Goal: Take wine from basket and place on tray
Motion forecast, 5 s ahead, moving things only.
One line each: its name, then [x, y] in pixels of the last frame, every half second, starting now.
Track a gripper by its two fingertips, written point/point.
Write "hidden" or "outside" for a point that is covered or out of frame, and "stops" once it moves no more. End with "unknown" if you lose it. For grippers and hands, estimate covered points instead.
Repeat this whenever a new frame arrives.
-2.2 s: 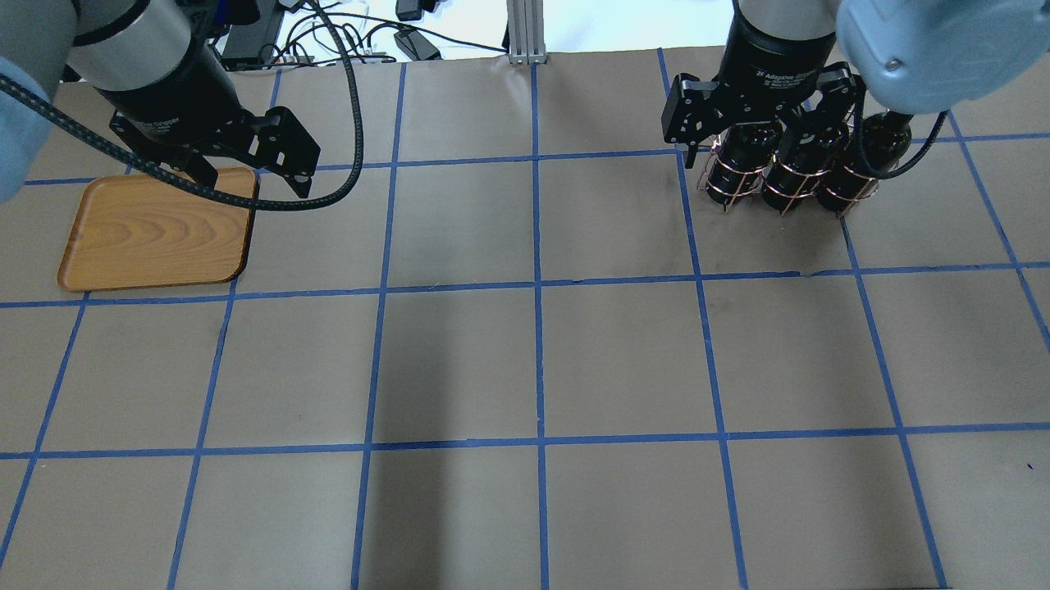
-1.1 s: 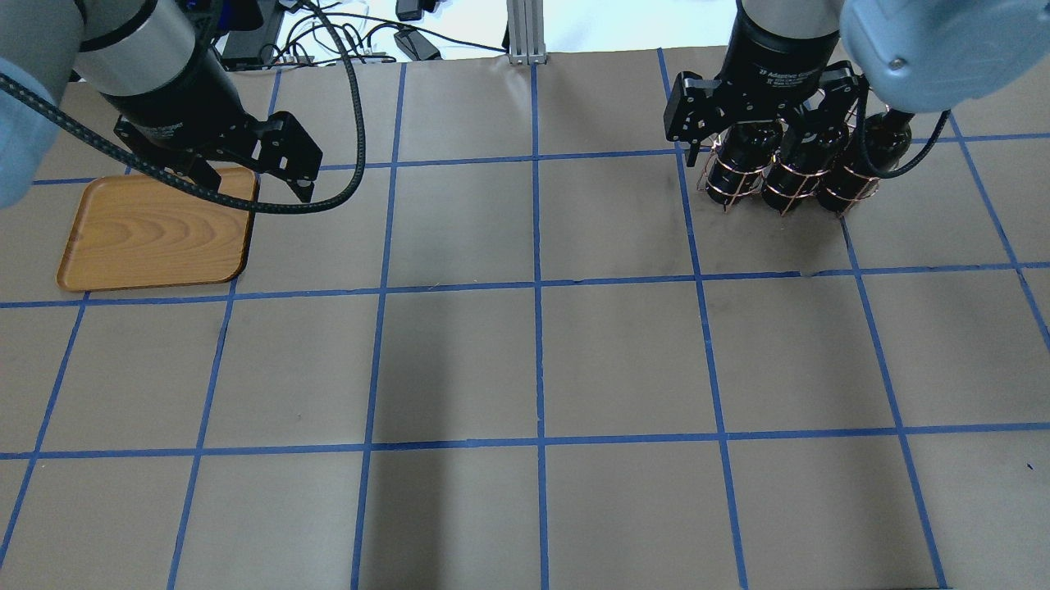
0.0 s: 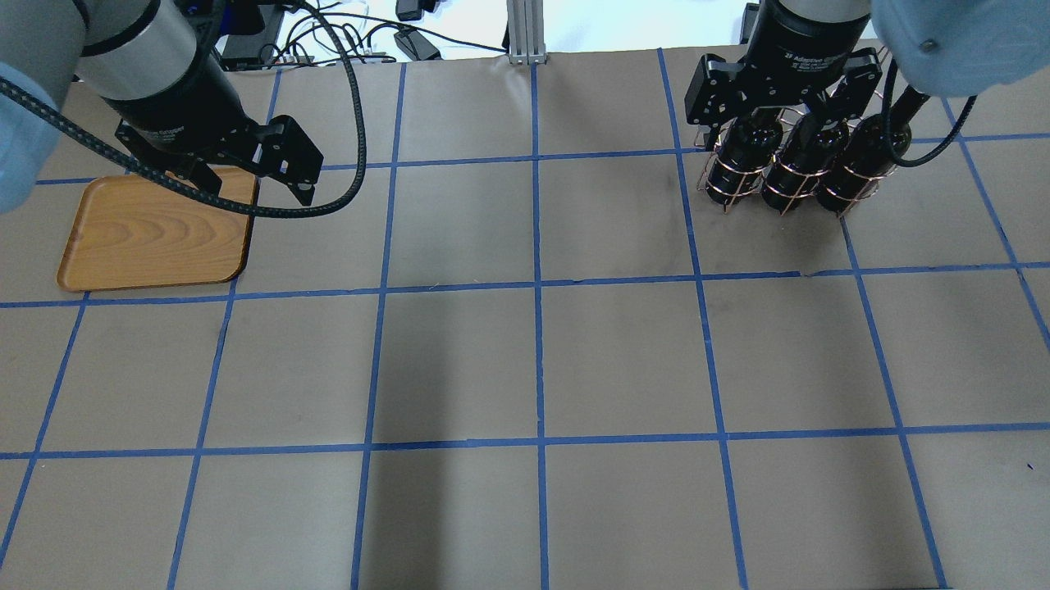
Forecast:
dark wine bottle: [810, 149] [810, 149] [810, 149] [810, 149] [810, 149] [810, 149] [810, 149] [810, 149] [814, 144] [830, 127] [847, 131]
robot's right gripper: [713, 142]/[802, 140] [805, 101]/[891, 91] [858, 83]/[933, 72] [842, 88]/[908, 79] [831, 89]/[892, 83] [828, 88]/[878, 84] [826, 95]/[872, 91] [834, 100]/[858, 98] [837, 97]/[861, 95] [866, 74]/[893, 70] [905, 69]/[936, 64]

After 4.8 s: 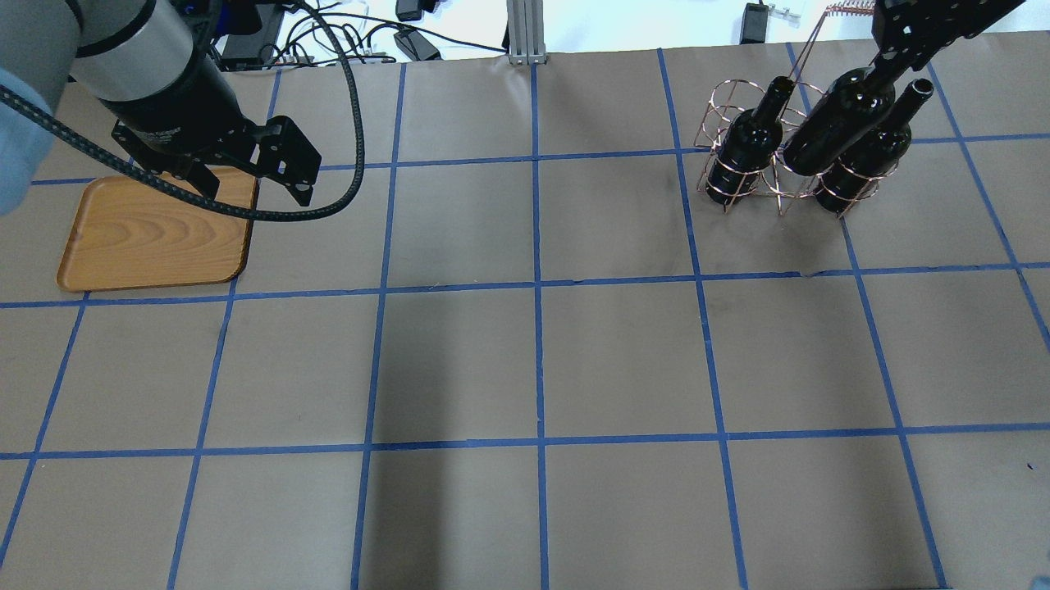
dark wine bottle: [842, 116] [853, 147] [785, 171] [641, 192] [570, 214] [541, 236] [515, 256] [513, 262] [511, 268] stops
robot's left gripper: [219, 191]/[305, 197] [217, 191]/[304, 197] [215, 191]/[302, 197] [208, 188]/[295, 195] [185, 194]/[274, 202] [145, 200]/[234, 209] [139, 199]/[227, 211] [141, 200]/[228, 213] [147, 205]/[233, 217] [148, 206]/[236, 216] [190, 213]/[280, 206]
robot's right gripper: [885, 67]/[913, 63] [916, 77]/[949, 71] [803, 100]/[836, 97] [624, 133]/[654, 132] [531, 161]/[559, 161] [507, 190]/[533, 192] [502, 208]/[528, 210] [501, 220]/[527, 222] [491, 221]/[533, 224] [478, 190]/[554, 198] [589, 121]/[670, 125]

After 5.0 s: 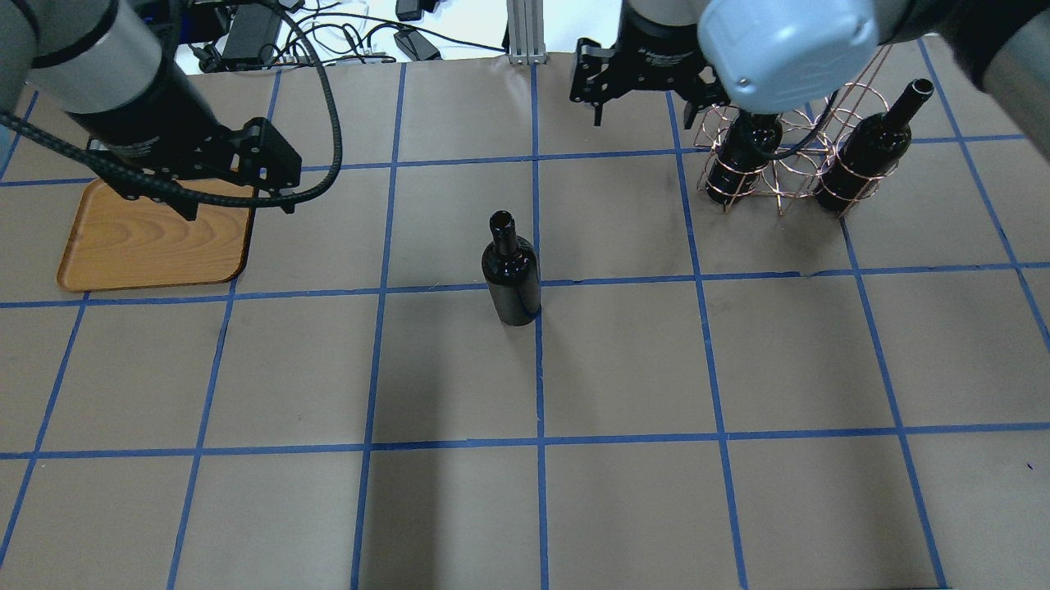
dark wine bottle: [510, 272] [510, 272] [510, 272] [510, 272] [510, 272] [510, 272] [518, 270] [512, 264] [427, 232] [302, 199] [199, 191]
robot's left gripper: [198, 212]/[288, 205] [327, 200]/[409, 185] [422, 212]/[496, 193] [459, 229]/[530, 209] [468, 239]/[534, 219] [488, 243]/[531, 231] [501, 244]/[526, 237] [493, 239]/[519, 232] [409, 206]/[436, 204] [263, 160]/[290, 159] [124, 146]/[149, 146]
robot's right gripper: [601, 118]/[683, 122] [697, 106]/[784, 103] [706, 124]/[792, 116] [706, 128]/[792, 119] [704, 129]/[789, 120] [705, 146]/[790, 136] stops

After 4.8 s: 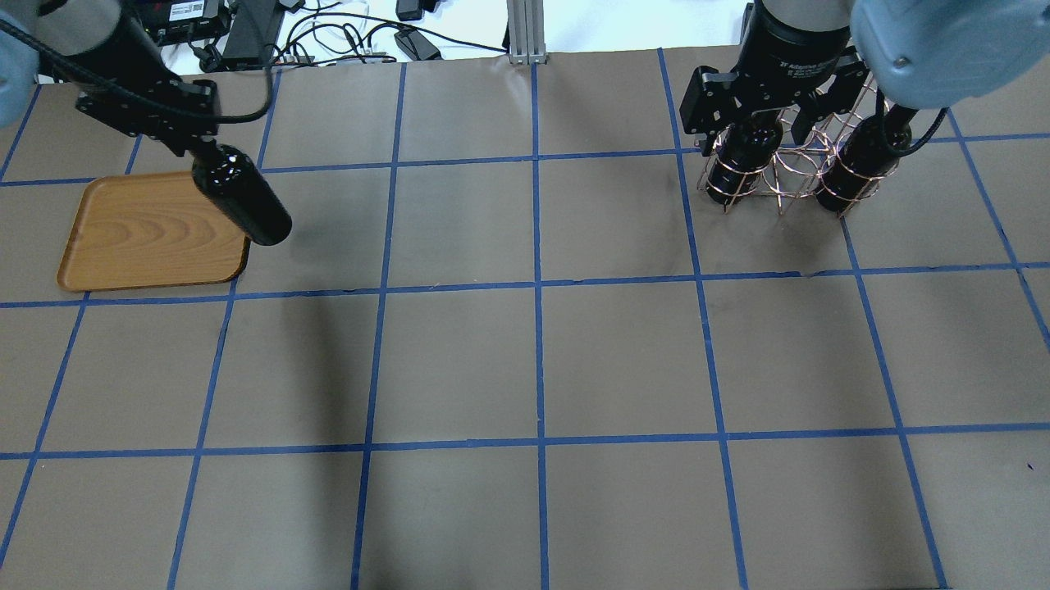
dark wine bottle: [238, 190] [167, 192] [154, 194] stops
robot's left gripper: [182, 149]/[209, 148] [93, 150]/[117, 150] [85, 151]/[107, 151] [90, 153]/[111, 152] [94, 158]/[115, 157] [88, 164]/[109, 163] [85, 166]/[111, 165] [65, 156]/[104, 155] [101, 126]/[147, 122] [245, 144]/[296, 138] [263, 169]/[317, 164]

